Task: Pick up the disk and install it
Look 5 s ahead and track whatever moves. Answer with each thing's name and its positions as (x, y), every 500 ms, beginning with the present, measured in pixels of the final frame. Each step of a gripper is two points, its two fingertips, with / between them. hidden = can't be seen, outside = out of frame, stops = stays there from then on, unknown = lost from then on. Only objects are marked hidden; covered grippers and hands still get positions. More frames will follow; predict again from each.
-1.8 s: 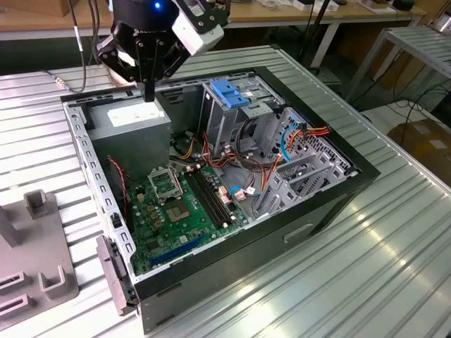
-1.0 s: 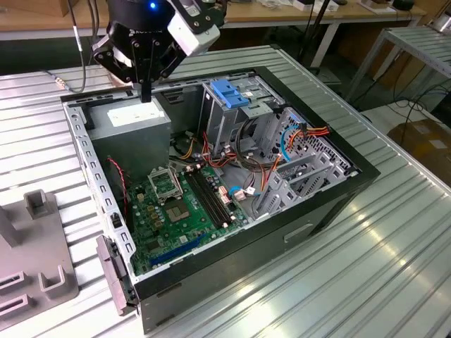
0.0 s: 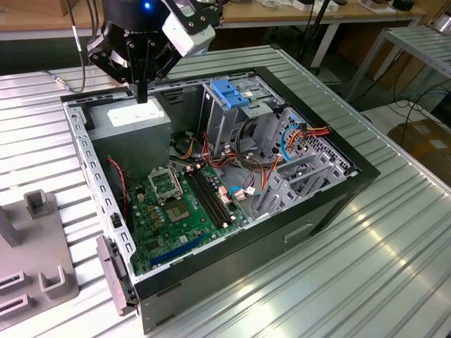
gripper: (145, 103)/(144, 103) (143, 103)/(143, 103) (142, 103)/(142, 103) (140, 103)/(140, 103) (139, 104)/(139, 104) (138, 104)/(138, 104) (137, 104)/(136, 104) (135, 105)/(135, 105) (134, 105)/(134, 105) stops

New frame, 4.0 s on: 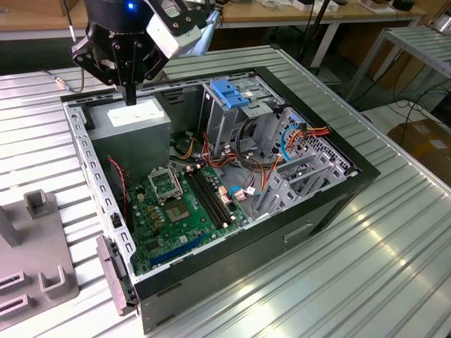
gripper: (134, 105)/(134, 105) (132, 105)/(132, 105) (130, 106)/(130, 106) (128, 106)/(128, 106) (127, 106)/(126, 106) (125, 107)/(124, 107) (123, 107)/(123, 107) (121, 107)/(121, 107) (120, 108)/(120, 108) stops

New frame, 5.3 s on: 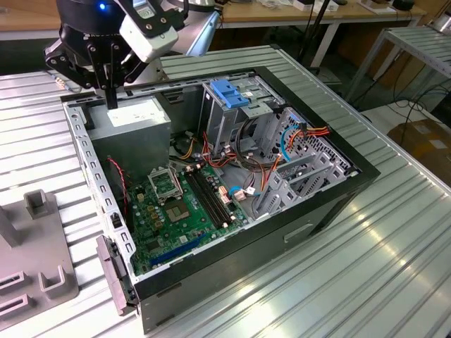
gripper: (116, 109)/(115, 109) (114, 109)/(114, 109) (112, 109)/(112, 109) (111, 110)/(110, 110) (108, 110)/(108, 110) (106, 111)/(106, 111) (104, 111)/(104, 111) (102, 111)/(102, 111) (100, 112)/(100, 112) (98, 112)/(98, 112) (96, 113)/(96, 113)

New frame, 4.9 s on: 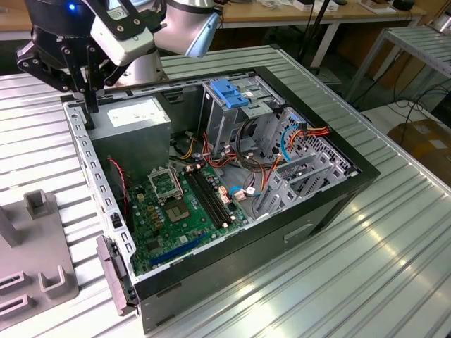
gripper: (96, 113)/(96, 113) (94, 113)/(94, 113) (92, 113)/(92, 114) (90, 114)/(90, 114) (87, 115)/(87, 115) (85, 115)/(85, 115) (83, 115)/(83, 115) (80, 116)/(80, 116) (78, 116)/(78, 116) (76, 117)/(76, 117) (73, 118)/(73, 118)

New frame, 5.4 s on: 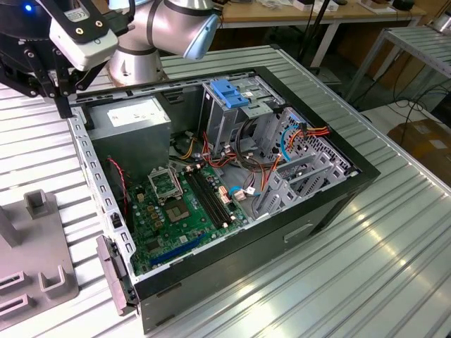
gripper: (71, 118)/(71, 118) (69, 118)/(69, 119) (66, 119)/(66, 119) (63, 120)/(63, 120) (60, 120)/(60, 120) (53, 122)/(53, 122) (47, 122)/(47, 122) (44, 123)/(44, 123) (40, 123)/(40, 123) (38, 124)/(37, 124) (35, 124)/(34, 124)

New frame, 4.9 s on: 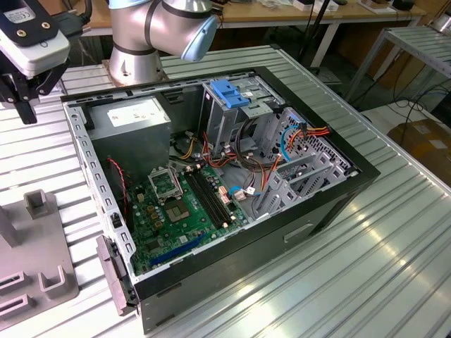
gripper: (35, 124)/(35, 124) (31, 125)/(31, 125) (29, 126)/(28, 126) (24, 126)/(24, 127) (21, 127)/(21, 127) (18, 128)/(17, 128) (14, 129)/(13, 129) (9, 130)/(9, 130) (3, 131)/(3, 131) outside outside

